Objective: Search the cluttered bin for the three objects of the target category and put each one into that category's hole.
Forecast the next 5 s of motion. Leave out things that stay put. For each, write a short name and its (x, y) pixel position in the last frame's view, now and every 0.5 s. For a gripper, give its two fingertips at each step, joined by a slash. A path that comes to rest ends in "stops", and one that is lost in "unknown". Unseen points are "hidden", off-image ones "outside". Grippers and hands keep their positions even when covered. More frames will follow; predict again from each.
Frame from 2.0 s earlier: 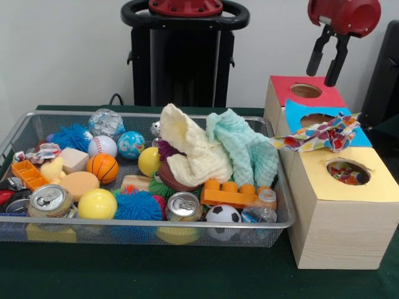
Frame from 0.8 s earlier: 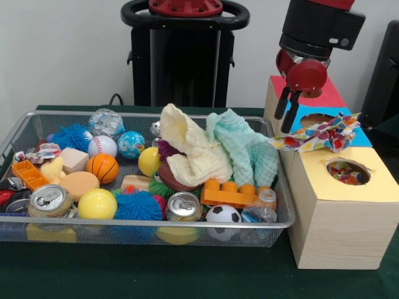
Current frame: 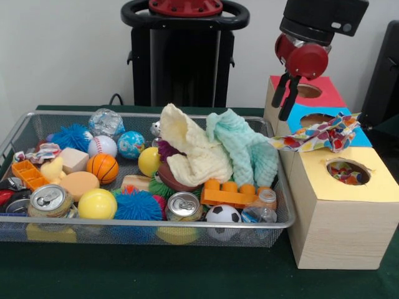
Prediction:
gripper: (279, 113)/(272, 103) (281, 106)/(273, 97) (290, 116)/(281, 107) (296, 123)/(288, 113) (310, 123)/(300, 114) (326, 124)/(315, 115) (328, 130)/(318, 120) (302, 150)/(294, 140) (292, 159)/(285, 147) (293, 158)/(286, 146) (304, 141)/(295, 130)

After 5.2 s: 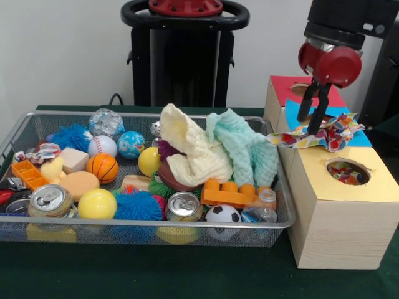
gripper: (308, 127)/(299, 117) (318, 106)/(308, 99) (328, 99)/(318, 91) (307, 94)/(301, 85) (292, 96)/(289, 86) (290, 101)/(286, 91) (288, 107)/(284, 96) (293, 120)/(288, 109) (306, 126)/(300, 115) stops

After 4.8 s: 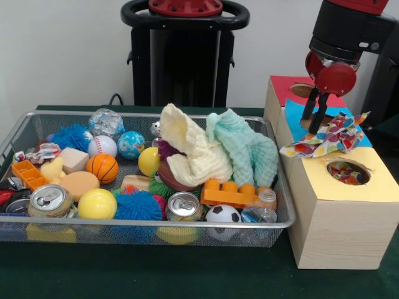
gripper: (309, 126)/(303, 115) (305, 118)/(300, 108) (307, 92)/(300, 84) (335, 104)/(323, 96) (348, 131)/(330, 123) (358, 133)/(336, 126) (364, 126)/(341, 121) (359, 126)/(336, 121) (360, 125)/(337, 119) (345, 140)/(323, 134) (335, 152)/(313, 144)

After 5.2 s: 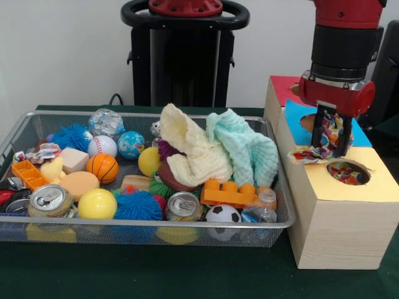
crumpled polka-dot paper: (325, 142) (326, 148) (323, 153) (330, 158) (338, 163) (348, 169) (353, 176) (354, 179) stops
gripper: (333, 152)/(313, 145) (318, 150)/(318, 150) (313, 153)/(313, 153) (322, 160)/(322, 160) (327, 165)/(327, 165) (339, 177)/(339, 177) (350, 191)/(350, 191) (352, 201)/(352, 201) (347, 201)/(343, 199) (346, 206)/(331, 199) (346, 206)/(330, 199)

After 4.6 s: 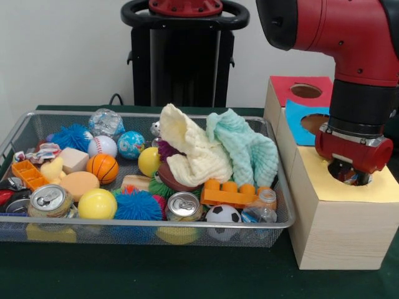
crumpled polka-dot paper: (352, 179) (352, 179) (352, 179) (351, 180) (350, 180) (351, 178) (353, 177) (352, 176) (352, 176) (352, 175) (353, 165)
gripper: (346, 206)/(330, 199) (345, 206)/(330, 199) (344, 206)/(329, 199) (324, 205)/(324, 205) (325, 205)/(325, 205) (333, 200)/(333, 200) (340, 196)/(340, 196) (343, 197)/(339, 196) (347, 201)/(332, 193) (347, 199)/(331, 190) (352, 180)/(333, 169)

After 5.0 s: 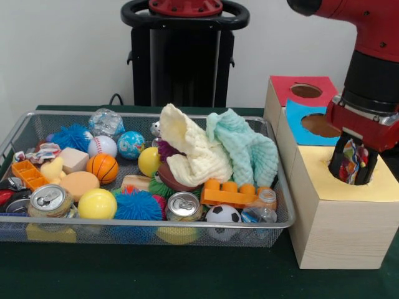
crumpled polka-dot paper: (353, 164) (354, 158) (354, 156) (352, 154) (352, 152) (352, 152) (352, 152) (352, 152) (354, 150) stops
wooden sorting box with three coloured lids: (334, 173) (334, 170) (334, 169) (333, 168) (333, 167) stops
gripper: (351, 181)/(333, 171) (353, 173)/(334, 162) (352, 173)/(334, 162) (351, 171)/(332, 159) (350, 169)/(331, 158) (350, 169)/(332, 158) (350, 169)/(332, 158) (351, 169)/(332, 157) stops

